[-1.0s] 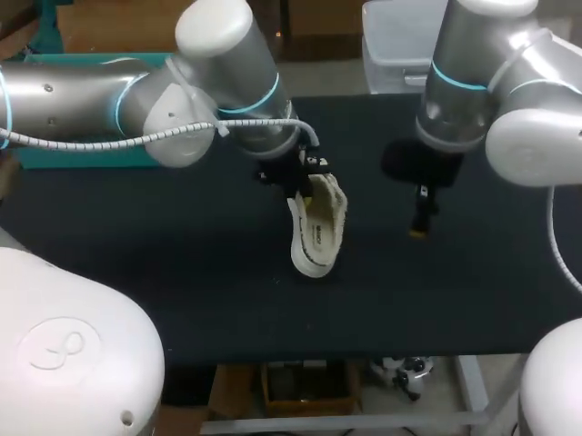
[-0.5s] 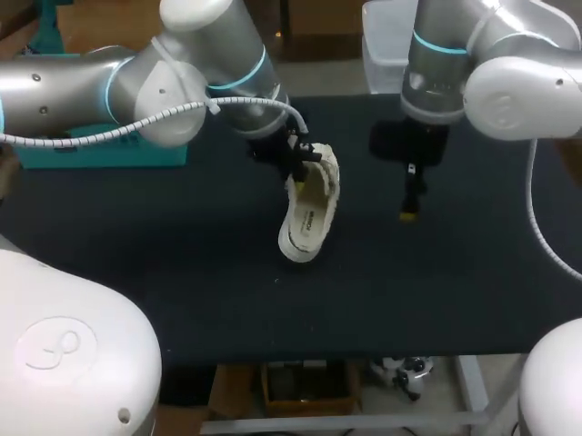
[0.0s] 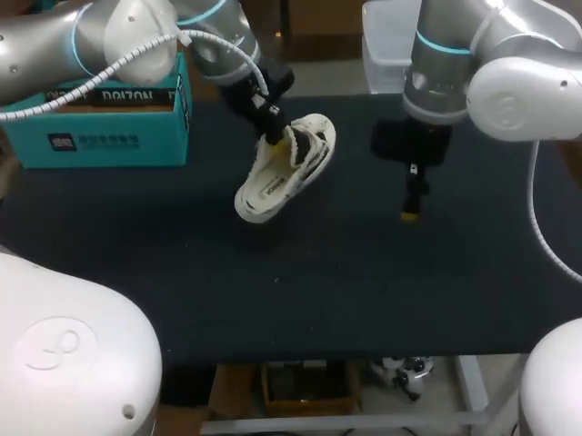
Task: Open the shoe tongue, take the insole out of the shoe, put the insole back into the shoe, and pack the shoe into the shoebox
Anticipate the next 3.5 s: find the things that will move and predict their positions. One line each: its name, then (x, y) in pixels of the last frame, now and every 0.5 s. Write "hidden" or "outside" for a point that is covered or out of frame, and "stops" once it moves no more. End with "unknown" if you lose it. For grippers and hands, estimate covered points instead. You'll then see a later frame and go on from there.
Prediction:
black and white canvas shoe: (286, 168) (254, 121) (192, 83) (147, 62) (114, 71) (110, 84) (113, 97) (115, 110)
robot's left gripper: (276, 142) (240, 91) (178, 50) (133, 30) (102, 42) (100, 62) (108, 82) (119, 78)

